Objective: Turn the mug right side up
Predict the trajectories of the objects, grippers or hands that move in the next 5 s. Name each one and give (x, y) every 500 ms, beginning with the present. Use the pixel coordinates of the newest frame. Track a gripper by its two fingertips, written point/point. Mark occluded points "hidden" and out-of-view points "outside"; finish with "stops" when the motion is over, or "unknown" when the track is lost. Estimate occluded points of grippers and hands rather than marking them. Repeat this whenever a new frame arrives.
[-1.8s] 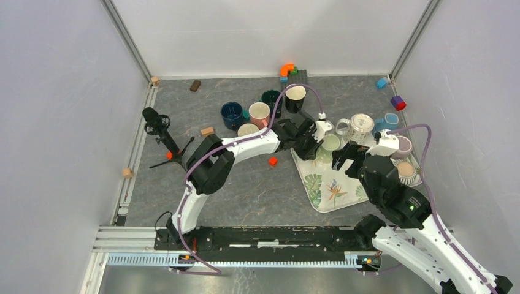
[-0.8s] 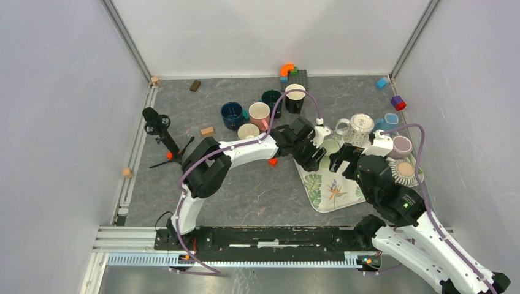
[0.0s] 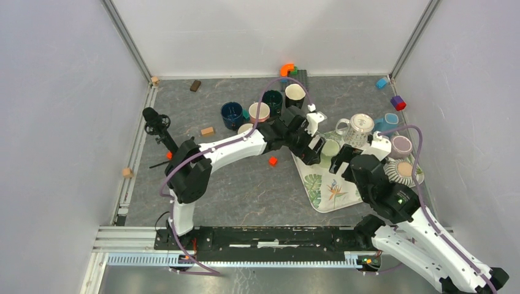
light green mug: (328, 151) hidden hidden hidden hidden hidden hidden hidden (306, 124) (289, 101) (287, 98)
robot's left gripper: (305, 148)/(319, 161) (293, 141)/(309, 152) (279, 141)/(296, 152) (278, 143)/(295, 154) (280, 145)/(296, 155) (281, 145)/(297, 156) (281, 146)/(298, 155) (279, 148)/(295, 152) (279, 138)/(292, 135) (278, 128)/(285, 121) (283, 120)/(284, 115)
robot's right gripper: (333, 158)/(357, 165) (328, 162)/(351, 170) (312, 160)/(331, 171) (312, 155)/(325, 166) (321, 164)/(329, 169) (326, 165)/(328, 167) (324, 165)/(327, 166) (320, 158)/(323, 159) (301, 129)/(304, 130) (285, 115)/(287, 116) (282, 108)/(282, 109)

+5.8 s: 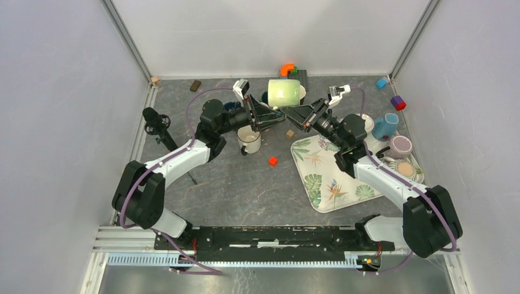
light green mug: (284, 93) (286, 98) (281, 105) (260, 111) (227, 120) (220, 136) (223, 143) stops
robot's left gripper: (285, 118)/(285, 115) (286, 123)/(286, 121) (282, 129)/(283, 128) (267, 128)/(269, 127) (228, 141)/(231, 140) (217, 156)/(221, 156) (221, 155)/(224, 154) (222, 154)/(226, 153) (217, 155)/(231, 151) (212, 154)/(232, 149) (211, 151)/(233, 147)
robot's right gripper: (281, 110)/(281, 111) (283, 116)/(284, 117) (283, 125)/(288, 128) (282, 135)/(293, 138) (288, 137)/(304, 138) (294, 141)/(312, 140) stops

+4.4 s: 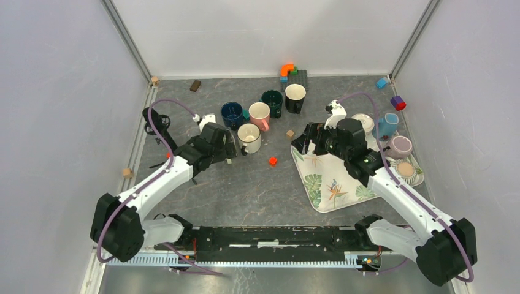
floral mug with orange interior: (357, 129) (357, 129) (357, 129) (357, 129) (357, 129) (357, 129) (350, 134) (339, 142) stops
robot's left gripper: (212, 155)/(232, 150) (210, 151)/(232, 147) (218, 142)/(240, 139) (233, 145)/(252, 147) (232, 146)/(251, 150) (231, 153)/(250, 157) stops
robot's right gripper: (292, 142)/(311, 140) (293, 140)/(313, 139) (306, 137)/(328, 138) (342, 127)/(367, 136) (358, 100)/(379, 112) (352, 105)/(374, 112) (340, 118)/(362, 119) (327, 131)/(348, 125) (333, 114)/(357, 110) (338, 125)/(363, 129) (323, 136)/(346, 144)

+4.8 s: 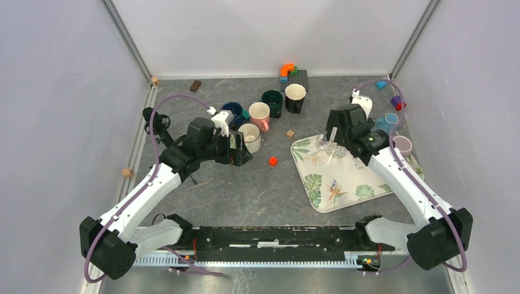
floral mug with orange interior: (339, 141) (339, 141) (339, 141) (339, 141) (339, 141) (339, 141) (339, 141) (339, 141) (336, 141) (334, 141) (330, 133)
robot's right gripper: (330, 133)/(355, 139) (318, 136)/(340, 148) (315, 127)/(328, 145) (323, 128)/(331, 147) (327, 143)/(335, 156) (336, 153)/(345, 159) (338, 154)/(345, 157) (339, 154)/(344, 155) (337, 153)/(342, 155) (334, 152)/(339, 153) (332, 143)/(337, 144)

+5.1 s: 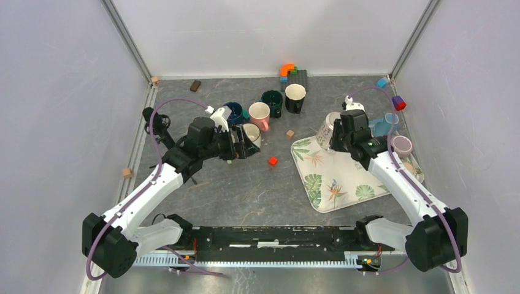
floral mug with orange interior: (329, 131) (323, 121) (301, 112) (280, 103) (266, 97) (261, 97) (259, 98) (257, 109) (256, 129) (257, 153) (255, 175)
robot's left gripper: (241, 150)/(259, 149) (247, 148)/(263, 145) (256, 143)/(268, 137) (262, 131)/(268, 122) (265, 124)/(266, 117) (265, 121)/(266, 118) (265, 121)/(265, 119) (257, 129)/(259, 127) (252, 145)/(255, 144) (254, 170)/(257, 171) (247, 186)/(251, 187)
robot's right gripper: (332, 141)/(337, 142) (323, 132)/(328, 132) (297, 122)/(301, 123) (276, 111)/(278, 113) (267, 112)/(269, 114) (263, 113)/(264, 115) (261, 113)/(262, 115) (258, 123)/(264, 126) (268, 139)/(282, 140) (286, 142)/(305, 140) (298, 137)/(320, 137)

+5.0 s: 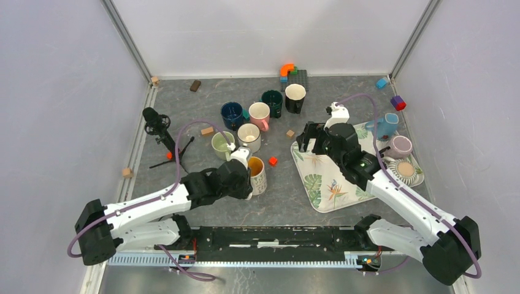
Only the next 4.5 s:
floral mug with orange interior: (254, 176) (263, 172) (269, 165) (273, 158) stops
robot's left gripper: (247, 187)/(251, 188) (256, 184)/(261, 185) (264, 176)/(269, 178) (267, 168)/(271, 169) (267, 166)/(271, 168) (267, 166)/(272, 168) (259, 166)/(276, 172) (254, 158)/(275, 165) (253, 152)/(273, 159) (250, 149)/(269, 155)
robot's right gripper: (298, 137)/(320, 137) (305, 137)/(328, 137) (306, 132)/(329, 131) (306, 130)/(331, 129) (308, 131)/(332, 129) (309, 133)/(333, 131) (311, 137)/(335, 135) (329, 136)/(354, 140) (367, 139)/(386, 152) (379, 143)/(390, 157)

